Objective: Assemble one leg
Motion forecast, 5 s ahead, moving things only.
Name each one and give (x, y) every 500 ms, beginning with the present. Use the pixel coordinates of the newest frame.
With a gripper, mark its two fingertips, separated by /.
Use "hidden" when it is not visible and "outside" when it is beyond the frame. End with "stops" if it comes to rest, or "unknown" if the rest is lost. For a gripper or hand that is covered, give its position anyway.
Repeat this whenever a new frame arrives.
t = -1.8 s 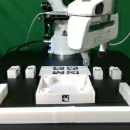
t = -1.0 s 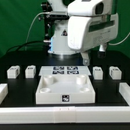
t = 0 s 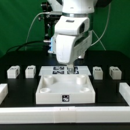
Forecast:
white square tabletop: (65, 88) (65, 88) (65, 88) (65, 88) (65, 88) (66, 88) (67, 88) (70, 89) (76, 91) (90, 95) (98, 97)
robot gripper: (71, 74)/(81, 63) (71, 76)/(77, 65) (70, 78)/(73, 67) (70, 79)/(71, 70) (70, 79)/(71, 73) (70, 80)/(70, 77) (70, 80)/(70, 78) (72, 81)/(72, 78) (77, 82)/(77, 80) (90, 85)/(89, 83) (97, 87)/(97, 85)

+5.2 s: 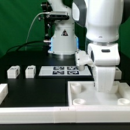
robot gripper: (99, 88)/(99, 86) (98, 89)/(96, 80) (96, 83)/(94, 72) (94, 74)/(95, 65) (92, 71)/(102, 66) (91, 69)/(109, 66) (98, 67)/(120, 66) (108, 66)/(129, 66) (108, 66)/(129, 66) (108, 68)/(129, 68) (109, 69)/(129, 70)

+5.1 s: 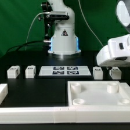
white table leg with tags: (115, 73) (115, 73) (115, 73) (115, 73) (115, 73) (115, 71) (114, 66) (113, 58) (112, 59) (108, 60) (107, 61)
robot gripper: (109, 69)/(129, 70) (107, 70)/(127, 71) (105, 71)/(126, 72) (107, 72)/(124, 73) (110, 74)/(121, 74) (111, 72)/(121, 73) (111, 67)/(120, 68) (109, 59)/(119, 59) (108, 60)/(119, 59) (103, 58)/(116, 57) (102, 58)/(116, 57)

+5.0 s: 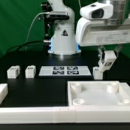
white table leg with tags: (107, 61) (112, 62) (110, 67) (113, 69) (116, 70) (116, 74) (121, 77) (124, 81) (126, 84) (127, 88) (126, 89)
robot gripper: (102, 58)/(116, 57) (107, 59)/(121, 57) (104, 62)/(118, 60) (106, 63)/(121, 61) (109, 65)/(124, 62) (109, 67)/(125, 65) (114, 70)/(129, 67) (117, 74)/(129, 71) (119, 77)/(129, 75) (120, 81)/(129, 78) (118, 82)/(129, 79)

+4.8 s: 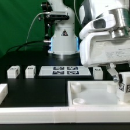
robot gripper: (120, 82)/(129, 79) (116, 82)/(129, 78) (114, 82)/(129, 77) (114, 79)/(129, 75) (114, 79)/(129, 74) (113, 80)/(129, 75) (111, 82)/(129, 76) (111, 84)/(129, 78) (114, 83)/(129, 79) (117, 82)/(129, 80) (118, 80)/(129, 82)

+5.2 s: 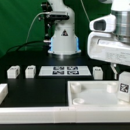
robot gripper: (118, 79)/(129, 83) (120, 78)/(129, 85) (114, 77)/(129, 86) (111, 80)/(129, 82) (114, 86)/(129, 78) (118, 85)/(129, 78) (120, 84)/(129, 80) (119, 82)/(129, 82) (119, 80)/(129, 84) (116, 80)/(129, 84) (112, 81)/(129, 84)

